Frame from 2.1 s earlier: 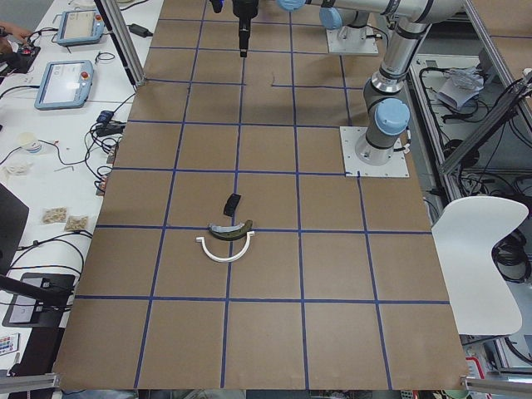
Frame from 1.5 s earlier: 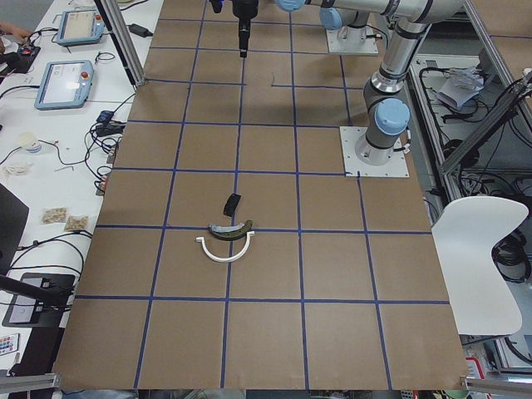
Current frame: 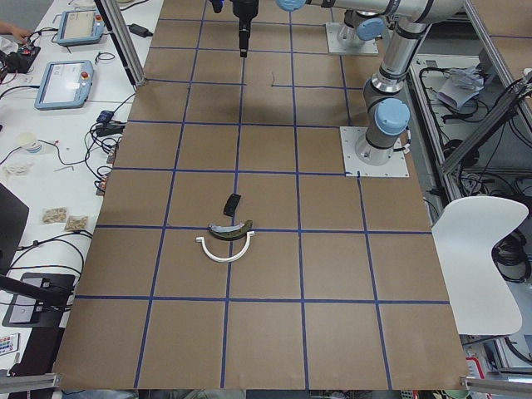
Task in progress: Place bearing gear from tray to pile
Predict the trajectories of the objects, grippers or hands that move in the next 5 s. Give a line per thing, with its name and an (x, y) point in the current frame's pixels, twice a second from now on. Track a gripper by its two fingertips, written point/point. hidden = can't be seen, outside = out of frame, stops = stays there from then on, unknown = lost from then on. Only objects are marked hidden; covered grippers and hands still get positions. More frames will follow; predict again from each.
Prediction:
small black bearing gear: hidden hidden (253, 78) (252, 82) (252, 84) (252, 84) (252, 84) (252, 84) (252, 85) (251, 91) (242, 107)
robot's left gripper: (244, 58)/(245, 41) (244, 58)/(245, 41) (244, 58)/(245, 42) (244, 59)/(246, 42) (250, 63)/(251, 47) (251, 75)/(252, 62) (254, 82)/(255, 69) (255, 85)/(257, 73) (253, 88)/(254, 76) (253, 91)/(254, 80) (254, 89)/(254, 85)
robot's right gripper: (245, 26)/(243, 23) (249, 66)/(248, 63) (255, 82)/(254, 78) (250, 66)/(245, 54) (245, 7)/outside outside outside outside outside outside outside

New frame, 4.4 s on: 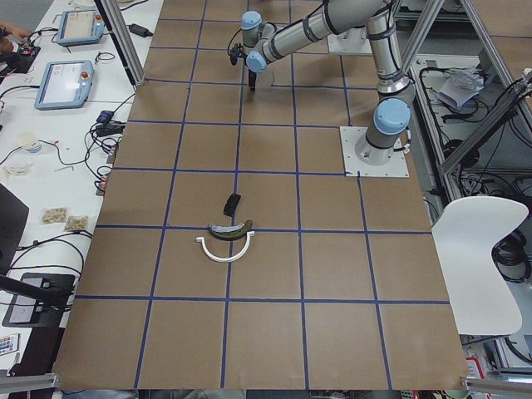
small black bearing gear: (252, 89) (243, 105) (235, 120) (231, 137) (239, 160) (247, 182) (253, 194) stops
small black bearing gear: hidden hidden hidden hidden hidden hidden (253, 26) (251, 66) (251, 75) (250, 84) (250, 88)
robot's left gripper: (253, 91)/(254, 79) (254, 90)/(254, 85) (241, 99)/(242, 94) (236, 146)/(238, 140) (252, 188)/(253, 181) (255, 193)/(256, 186) (249, 197)/(251, 179) (244, 188)/(245, 169) (242, 156)/(243, 138) (243, 124)/(243, 107) (250, 93)/(246, 78)
robot's right gripper: outside outside outside outside outside outside (255, 28)/(256, 25) (251, 69)/(252, 66) (250, 82)/(251, 77) (242, 53)/(244, 41) outside

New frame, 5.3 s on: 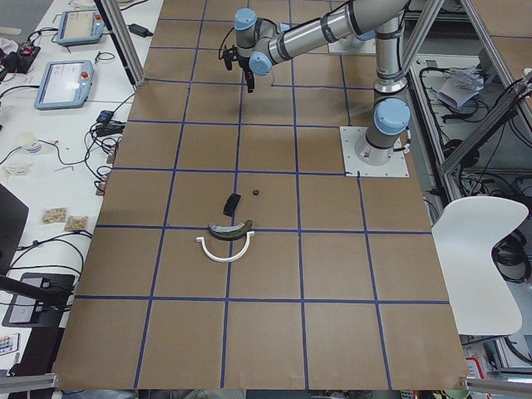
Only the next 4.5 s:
small black bearing gear: (250, 88) (250, 88) (250, 89) (242, 108) (239, 128) (245, 152) (251, 176) (255, 185) stops
robot's left gripper: (251, 93)/(248, 80) (252, 93)/(249, 82) (251, 90)/(250, 86) (242, 98)/(242, 95) (241, 138)/(241, 133) (245, 175)/(246, 170) (251, 185)/(251, 180) (257, 187)/(257, 181) (254, 183)/(254, 169) (239, 119)/(238, 99)

